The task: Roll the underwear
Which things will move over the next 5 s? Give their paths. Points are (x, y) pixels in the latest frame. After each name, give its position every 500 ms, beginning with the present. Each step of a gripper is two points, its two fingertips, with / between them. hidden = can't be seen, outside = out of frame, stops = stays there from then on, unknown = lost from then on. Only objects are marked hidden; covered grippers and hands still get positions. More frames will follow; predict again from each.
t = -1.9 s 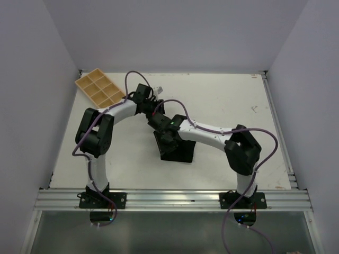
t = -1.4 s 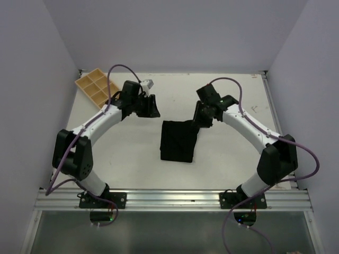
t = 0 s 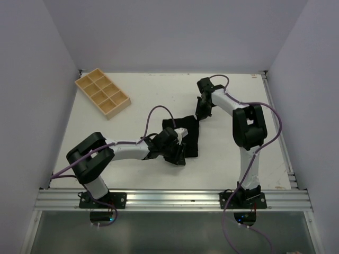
black underwear: (181, 137) (181, 141) (179, 142) (177, 143) (176, 144) (176, 143) (175, 143) (176, 143) (176, 143) (178, 143) (180, 142)
robot's left gripper: (179, 161)/(185, 163) (186, 151)/(197, 156) (183, 156)/(191, 160) (180, 158)/(188, 162) (178, 159)/(187, 163) (168, 133)/(178, 135) (158, 139)/(164, 140) (156, 134)/(163, 135) (164, 154)/(168, 155) (159, 158)/(164, 159) (158, 156)/(165, 158)
robot's right gripper: (199, 120)/(199, 120) (201, 129)/(201, 129) (200, 131)/(200, 131) (200, 125)/(200, 125) (197, 125)/(198, 125) (196, 120)/(201, 121) (181, 144)/(181, 144) (180, 142)/(181, 142) (182, 138)/(182, 138) (185, 133)/(186, 133) (190, 131)/(191, 131)

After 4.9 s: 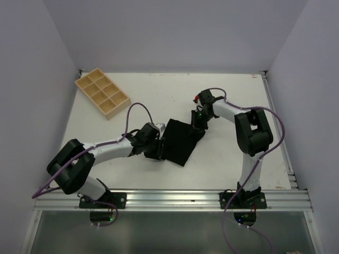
robot's left gripper: (158, 157)/(164, 158) (164, 117)/(172, 118) (161, 122)/(169, 123) (166, 124)/(173, 125) (169, 126)/(176, 127) (170, 128)/(172, 128) (162, 129)/(163, 129) (153, 134)/(157, 133) (146, 129)/(155, 126) (128, 125)/(136, 119) (127, 128)/(135, 122)
robot's right gripper: (190, 135)/(191, 135) (186, 126)/(189, 126) (184, 156)/(188, 156) (190, 160)/(193, 159) (201, 155)/(206, 154) (185, 156)/(190, 155) (191, 167)/(196, 167) (199, 155)/(204, 155) (178, 153)/(185, 150) (168, 160)/(174, 155) (171, 161)/(177, 156)

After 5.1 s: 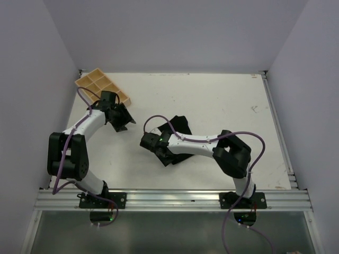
black underwear: (176, 140) (176, 140) (176, 141) (175, 143) (175, 145) (174, 145) (172, 146) (167, 148) (164, 148) (167, 145) (170, 144)
robot's left gripper: (127, 128)/(134, 123) (126, 129)/(133, 123) (131, 136)/(137, 129) (144, 139)/(150, 131) (149, 143)/(154, 135) (152, 141)/(154, 138) (149, 139)/(149, 139) (141, 137)/(141, 137) (145, 130)/(145, 130) (161, 124)/(161, 124) (171, 124)/(172, 123)
robot's right gripper: (170, 161)/(176, 156) (171, 162)/(176, 158) (174, 161)/(175, 161) (173, 163)/(173, 163) (172, 165)/(172, 165) (170, 165)/(170, 164) (167, 168)/(168, 168) (159, 168)/(159, 167) (170, 158)/(170, 158) (175, 158)/(175, 158) (181, 158)/(181, 158)

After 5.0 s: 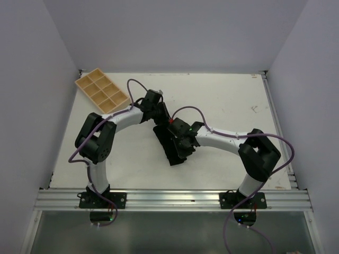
black underwear: (170, 144) (170, 142) (170, 142) (169, 142) (170, 142) (171, 138) (171, 136) (172, 136) (171, 136) (169, 137) (165, 141)
robot's left gripper: (172, 123)/(173, 123) (175, 119)/(178, 117) (151, 116)/(157, 114) (147, 133)/(154, 131) (151, 133)/(157, 131) (157, 123)/(157, 123) (153, 124)/(158, 123) (167, 133)/(171, 132) (168, 137)/(174, 136) (168, 145)/(176, 145) (165, 153)/(172, 153)
robot's right gripper: (181, 157)/(182, 157) (181, 156)/(186, 154) (179, 155)/(184, 153) (179, 154)/(185, 152) (180, 156)/(185, 155) (183, 154)/(185, 153) (180, 150)/(185, 149) (182, 146)/(186, 145) (187, 145)/(189, 145) (182, 150)/(184, 150) (175, 156)/(177, 156)

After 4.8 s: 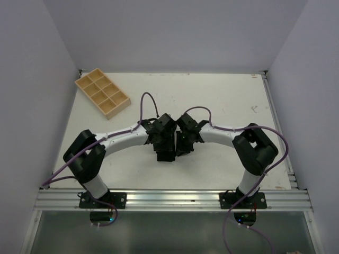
robot's left gripper: (164, 150)/(171, 150) (166, 155)/(174, 154) (162, 141)/(171, 140) (139, 135)/(147, 132) (139, 137)/(148, 134) (140, 138)/(148, 135) (145, 139)/(152, 137) (146, 139)/(153, 137) (146, 139)/(154, 137) (148, 134)/(155, 132) (148, 133)/(155, 132)
robot's right gripper: (176, 155)/(178, 155) (175, 157)/(178, 158) (174, 153)/(183, 153) (164, 158)/(175, 157) (165, 158)/(174, 157) (170, 161)/(172, 161) (173, 160)/(174, 159) (170, 160)/(179, 158) (174, 157)/(179, 156) stops

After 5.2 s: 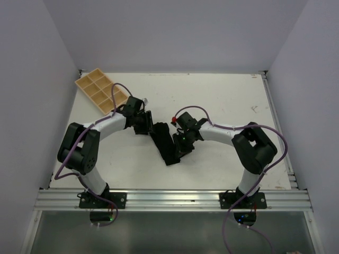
black underwear: (166, 143) (166, 145) (167, 148) (167, 149) stops
robot's left gripper: (148, 133)/(155, 132) (157, 138)/(159, 138) (159, 134)/(161, 134) (157, 129)/(160, 129) (167, 160)/(167, 160) (170, 165)/(170, 165) stops
robot's right gripper: (176, 158)/(178, 157) (174, 161)/(175, 160) (176, 165)/(178, 165) (175, 166)/(177, 166) (174, 166)/(175, 166) (174, 166)/(175, 167) (172, 168)/(173, 168) (175, 164)/(178, 165) (165, 135)/(165, 135) (168, 137)/(168, 137) (158, 145)/(158, 145)

